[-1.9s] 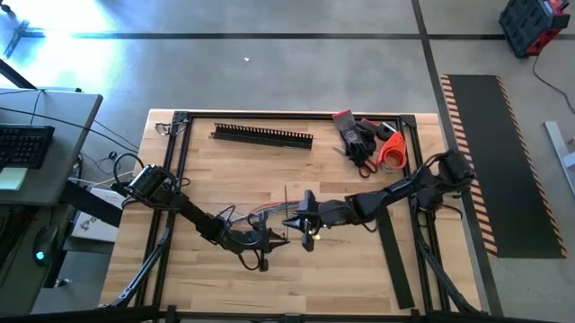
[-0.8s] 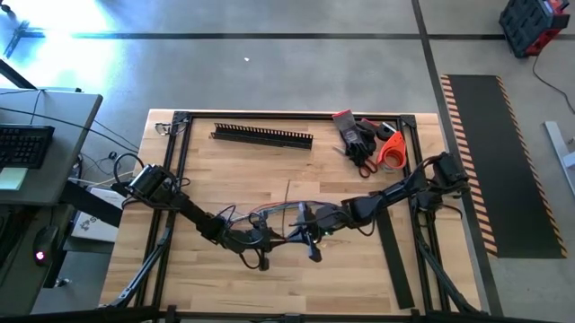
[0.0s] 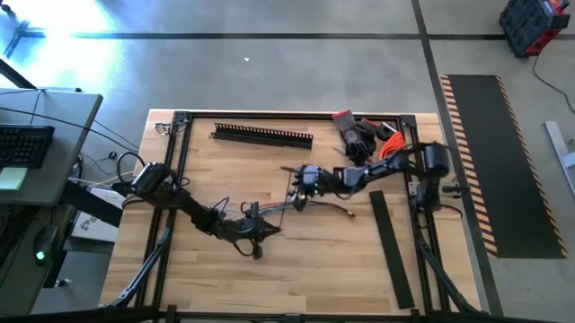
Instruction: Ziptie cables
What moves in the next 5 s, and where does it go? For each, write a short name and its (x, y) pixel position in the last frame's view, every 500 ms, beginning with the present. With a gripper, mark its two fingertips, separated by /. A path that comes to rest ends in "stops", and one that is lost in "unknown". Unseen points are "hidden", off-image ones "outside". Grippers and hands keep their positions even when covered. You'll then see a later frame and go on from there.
black zip tie: (285, 200) (286, 195) (287, 194) (287, 194) (287, 194) (290, 196) (292, 202) (295, 208) stops
robot's left gripper: (281, 230)/(281, 230) (283, 225)/(283, 225) (283, 225)/(283, 225) (283, 225)/(283, 225) (283, 226)/(283, 226) (285, 223)/(285, 223) (288, 221)/(288, 221) (290, 221)/(290, 221) (292, 218)/(292, 218) stops
robot's right gripper: (286, 192)/(291, 185) (287, 177)/(292, 172) (290, 175)/(290, 174) (288, 172)/(293, 165) (284, 182)/(287, 178) (284, 187)/(284, 187) (291, 193)/(291, 193) (296, 202)/(296, 201) stops

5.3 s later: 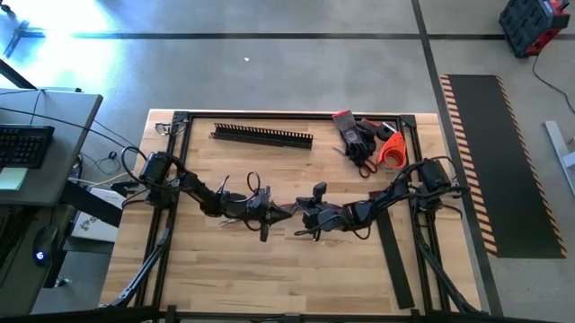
robot's left gripper: (292, 215)/(292, 215) (292, 215)/(292, 215) (292, 215)/(292, 215) (292, 214)/(292, 214) (292, 214)/(292, 214) (291, 212)/(291, 212) (291, 207)/(291, 207) (290, 205)/(290, 205) stops

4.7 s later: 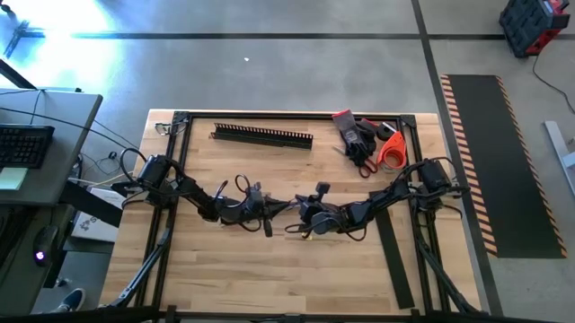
robot's left gripper: (289, 203)/(289, 203) (289, 201)/(289, 201) (289, 204)/(289, 204) (281, 207)/(282, 210) (284, 203)/(286, 210) (284, 199)/(286, 204) (285, 199)/(285, 199) (290, 200)/(290, 200) (276, 207)/(277, 213) (278, 199)/(279, 206) (278, 195)/(278, 202)
robot's right gripper: (295, 196)/(295, 196) (287, 197)/(287, 197) (287, 200)/(287, 200) (290, 200)/(290, 200) (289, 200)/(289, 200) (290, 198)/(290, 198) (289, 198)/(289, 198) (286, 195)/(286, 195) (289, 200)/(289, 200) (285, 200)/(285, 193) (288, 208)/(287, 194)

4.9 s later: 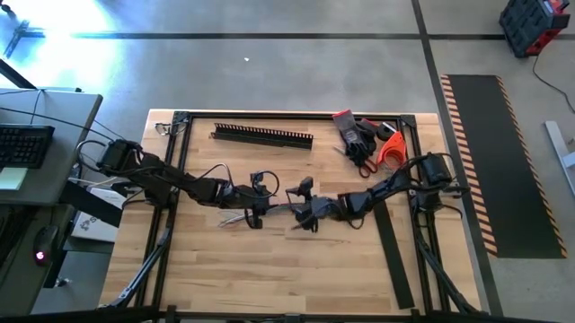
black zip tie: (287, 196) (290, 197) (295, 192) (297, 192) (297, 193) (297, 194) (302, 207) (303, 210) stops
robot's left gripper: (278, 197)/(278, 204) (289, 192)/(290, 199) (292, 194)/(292, 195) (294, 195)/(294, 198) (293, 195)/(293, 200) (295, 194)/(295, 201) (302, 204)/(301, 208) (302, 210)/(302, 210) (302, 214)/(302, 214) (301, 210)/(301, 210) (296, 209)/(296, 209)
robot's right gripper: (287, 206)/(286, 191) (293, 211)/(293, 200) (296, 210)/(302, 196) (315, 195)/(325, 187) (302, 196)/(309, 190) (301, 202)/(301, 202) (300, 208)/(300, 208) (304, 213)/(304, 213) (311, 220)/(315, 208) (293, 220)/(298, 209) (296, 214)/(296, 214)

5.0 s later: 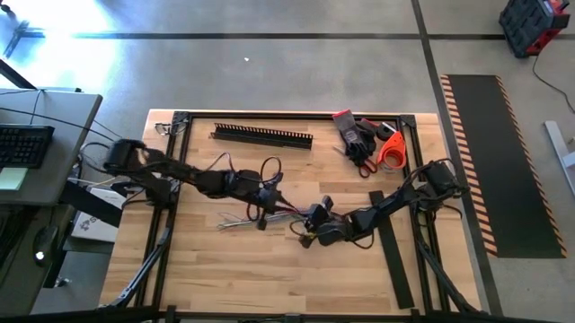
black zip tie: (303, 214) (303, 216) (303, 216) (303, 216) (305, 219) (305, 220) (305, 219) (309, 219) (312, 220) (306, 222) (299, 241)
robot's left gripper: (296, 209)/(296, 209) (290, 203)/(287, 212) (298, 210)/(295, 218) (298, 212)/(297, 213) (297, 214)/(297, 214) (296, 216)/(296, 216) (296, 215)/(296, 215) (296, 215)/(296, 215) (294, 215)/(294, 215) (292, 215)/(292, 215) (288, 217)/(285, 225)
robot's right gripper: (296, 214)/(296, 214) (299, 220)/(299, 220) (299, 220)/(299, 220) (299, 220)/(299, 220) (297, 224)/(300, 218) (297, 217)/(301, 210) (294, 217)/(296, 213) (298, 217)/(298, 217) (327, 216)/(327, 216) (342, 216)/(342, 216) (320, 225)/(323, 216)

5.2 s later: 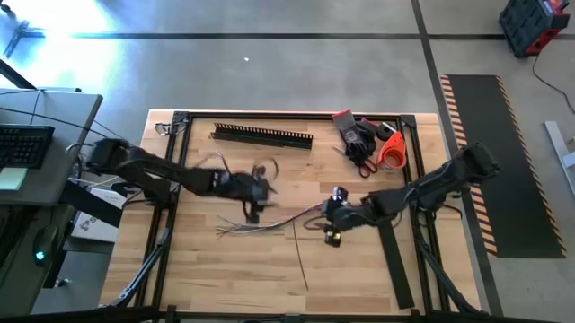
black zip tie: (298, 252) (298, 252) (298, 252) (298, 255) (298, 257) (300, 258) (304, 257) (310, 248) (295, 235) (280, 223) (268, 213)
multicolored wire bundle: (281, 223) (281, 223) (281, 223) (279, 224) (277, 226) (281, 224) (289, 222) (298, 212) (290, 199) (282, 187) (275, 177)
black slotted cable duct: (262, 136) (262, 136) (261, 143) (266, 156) (270, 170) (271, 176) stops
robot's left gripper: (280, 196)/(279, 206) (260, 132)/(262, 141) (259, 151)/(259, 155) (268, 180)/(268, 181) (276, 179)/(274, 187) (289, 209)/(288, 219) (291, 218)/(291, 228) (289, 215)/(289, 215) (258, 192)/(258, 192) (224, 167)/(224, 167) (213, 167)/(212, 170)
robot's right gripper: (315, 225)/(318, 212) (312, 211)/(313, 199) (320, 206)/(319, 195) (343, 214)/(344, 204) (341, 212)/(341, 212) (338, 206)/(338, 206) (347, 208)/(347, 208) (357, 208)/(357, 208) (353, 195)/(353, 195) (329, 177)/(329, 177) (326, 182)/(326, 182)

